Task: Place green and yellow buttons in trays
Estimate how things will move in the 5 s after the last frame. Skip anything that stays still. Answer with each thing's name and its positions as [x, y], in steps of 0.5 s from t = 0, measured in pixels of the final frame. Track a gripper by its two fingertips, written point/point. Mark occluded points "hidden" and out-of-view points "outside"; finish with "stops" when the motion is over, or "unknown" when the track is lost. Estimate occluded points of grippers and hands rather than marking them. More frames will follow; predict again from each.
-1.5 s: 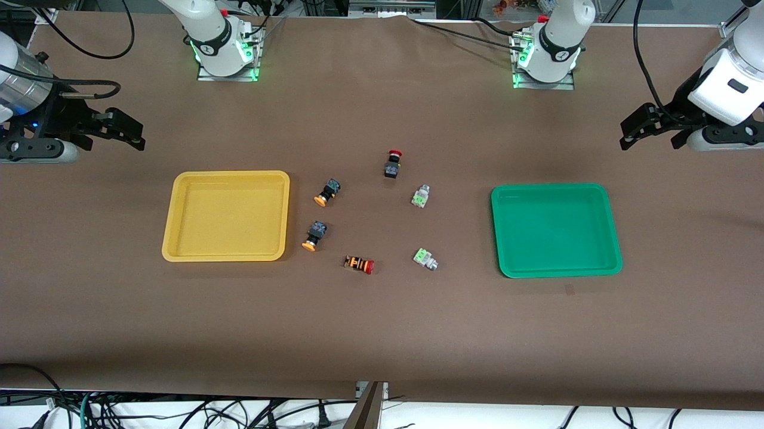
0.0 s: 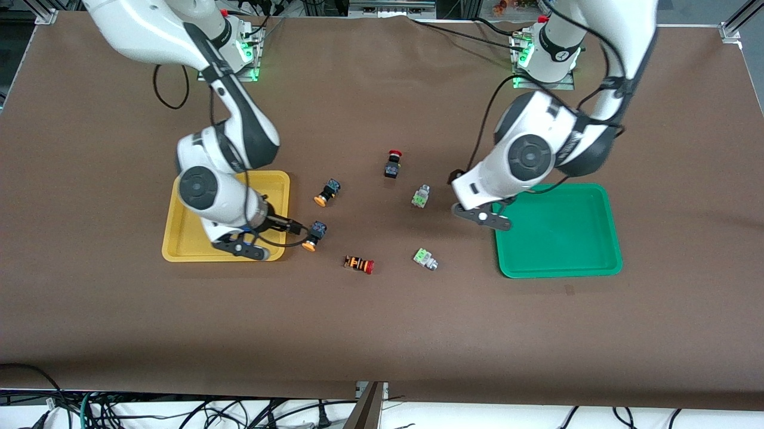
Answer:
yellow button with black body: [314, 236] [314, 236] [314, 236] [304, 236] [257, 230] [210, 223] hidden [207, 226] stops
yellow button with black body: [327, 192] [327, 192] [327, 192] [327, 192] [327, 192] [327, 192] [327, 192] [327, 192] [328, 192] [323, 194] [291, 204]
green and white button: [425, 259] [425, 259] [425, 259] [425, 259] [425, 259] [425, 259] [425, 259] [425, 259] [425, 259] [432, 258] [458, 255]
robot's left gripper: [459, 187]/[492, 198] [408, 186]/[436, 198] [418, 195]/[433, 202] [438, 193]/[451, 199] [528, 207]/[542, 215] [544, 220]/[555, 228] [524, 223]/[552, 246] [464, 239]/[483, 270] [443, 250]/[442, 282] [437, 244]/[428, 274] [425, 246]/[419, 261]
robot's right gripper: [262, 222]/[293, 230] [294, 225]/[322, 236] [302, 229]/[327, 239] [306, 234]/[318, 238] [229, 231]/[243, 232] [203, 221]/[217, 220] [231, 212]/[262, 217] [309, 196]/[337, 209] [321, 194]/[341, 204] [320, 197]/[331, 201] [243, 216]/[256, 217]

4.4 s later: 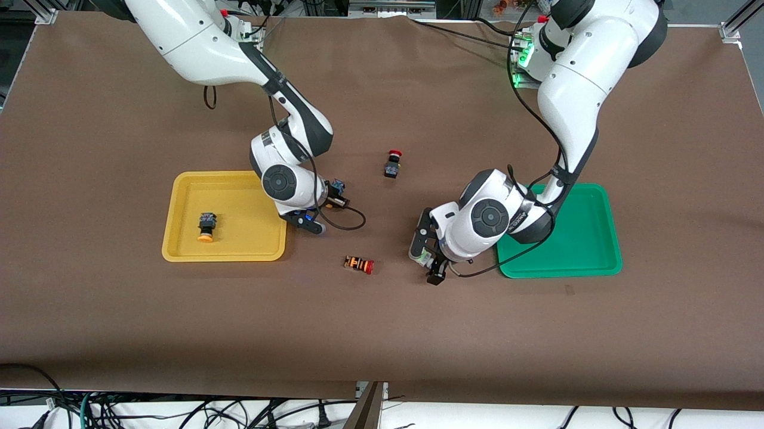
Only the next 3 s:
yellow button with black body: [332, 192] [299, 201] [266, 211] [245, 217] stops
green and white button: [425, 259] [451, 255] [477, 252] [494, 250] hidden [561, 244] [561, 244]
robot's left gripper: [439, 246]/[431, 276] [426, 244]/[419, 263] [436, 252]/[431, 268] [534, 236]/[533, 254] [565, 233]/[565, 254] [582, 221]/[596, 258] [583, 185]/[629, 201]
robot's right gripper: [327, 195]/[338, 200] [259, 212]/[271, 214] [229, 223]/[250, 223] [136, 189]/[177, 186] [91, 163]/[139, 160] [95, 167]/[142, 164] [96, 167]/[143, 164]

